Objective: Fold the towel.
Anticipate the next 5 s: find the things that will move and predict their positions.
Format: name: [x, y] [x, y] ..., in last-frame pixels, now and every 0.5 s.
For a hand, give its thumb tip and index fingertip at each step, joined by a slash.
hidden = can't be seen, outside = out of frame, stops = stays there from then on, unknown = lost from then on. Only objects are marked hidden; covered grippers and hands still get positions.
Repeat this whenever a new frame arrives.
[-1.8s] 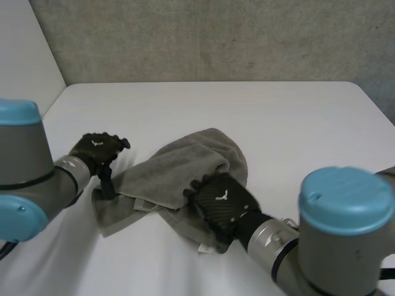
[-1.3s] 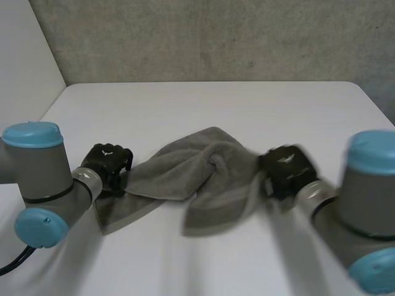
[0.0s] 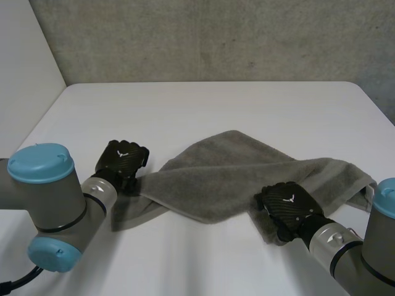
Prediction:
gray towel: [239, 185] [239, 185] [239, 185] [239, 185] [239, 185] [239, 185] [239, 185] [239, 182] [240, 179] [270, 144] [254, 163]
left robot hand: [131, 192]/[143, 166] [130, 193]/[143, 168] [130, 194]/[144, 169] [130, 195]/[144, 171] [131, 197]/[145, 172] [132, 198]/[145, 173] [132, 199]/[146, 174] [132, 199]/[146, 174] [136, 193]/[143, 177] [94, 125]/[103, 101] [117, 174]/[138, 143]
right robot hand: [283, 238]/[259, 207] [282, 237]/[259, 207] [281, 235]/[259, 206] [281, 236]/[258, 207] [280, 241]/[255, 210] [279, 241]/[255, 210] [278, 237]/[256, 208] [284, 223]/[263, 197] [328, 184]/[311, 161] outside [340, 147]/[323, 132]

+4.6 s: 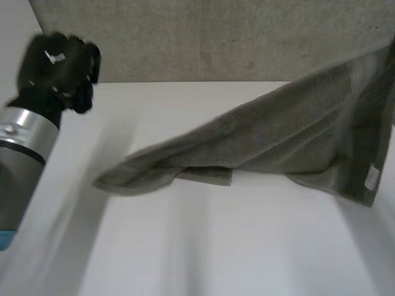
gray towel: [278, 136] [248, 170] [242, 177] [242, 177] [242, 177] [242, 176] stops
left robot hand: [83, 109]/[94, 82] [125, 191]/[149, 158] [139, 215]/[161, 180] [140, 220]/[160, 185] [141, 224]/[160, 185] [136, 210]/[154, 176] [134, 204]/[152, 171] [131, 206]/[150, 172] [129, 209]/[149, 175] [127, 213]/[147, 177] [127, 201]/[146, 173]
right robot hand: outside [340, 147]/[323, 132] [335, 165]/[319, 149] [331, 171]/[316, 155] [329, 175]/[313, 158] [327, 177]/[311, 160] [325, 179]/[307, 162] [326, 178]/[309, 160] [328, 176]/[311, 157] stops

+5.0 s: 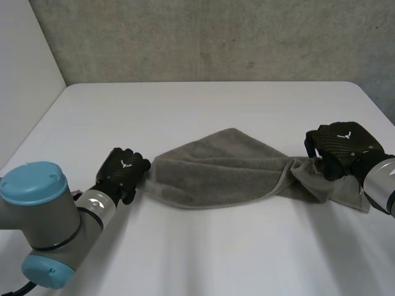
gray towel: [242, 173] [217, 153] [223, 99] [223, 69] [202, 134] [197, 147] [223, 148] [230, 155] [214, 138] [212, 143] [215, 155]
left robot hand: [127, 201]/[146, 173] [73, 100]/[85, 67] [76, 77]/[85, 49] [82, 79]/[91, 56] [105, 184]/[120, 162] [122, 210]/[141, 184] [98, 162]/[111, 133] [81, 170]/[96, 139] [96, 109]/[108, 89] [90, 113]/[102, 92] [77, 139]/[90, 113]
right robot hand: [330, 177]/[312, 157] [394, 83]/[393, 57] [366, 60]/[355, 35] [338, 63]/[321, 39] [321, 169]/[302, 149] [317, 194]/[297, 174] [370, 135]/[356, 114] [393, 137]/[385, 118] [343, 88]/[331, 68] [348, 90]/[339, 70] [372, 110]/[367, 89]

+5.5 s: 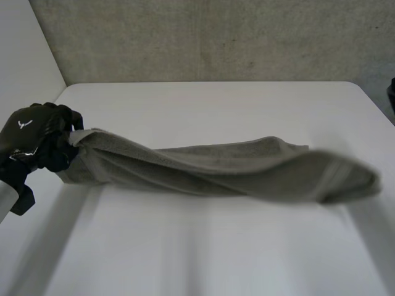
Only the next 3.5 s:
gray towel: [217, 168] [216, 173] [218, 178] [222, 181] stops
left robot hand: [64, 165]/[78, 133] [87, 142]/[99, 118] [103, 139]/[113, 120] [106, 157]/[115, 138] [106, 160]/[115, 140] [107, 161]/[116, 142] [107, 163]/[117, 143] [107, 164]/[117, 144]
right robot hand: [394, 131]/[394, 109] [344, 150]/[332, 120] [300, 200]/[275, 164] [276, 263]/[243, 223] [273, 261]/[239, 219] [273, 259]/[240, 218] [273, 264]/[239, 222] [273, 258]/[242, 219]

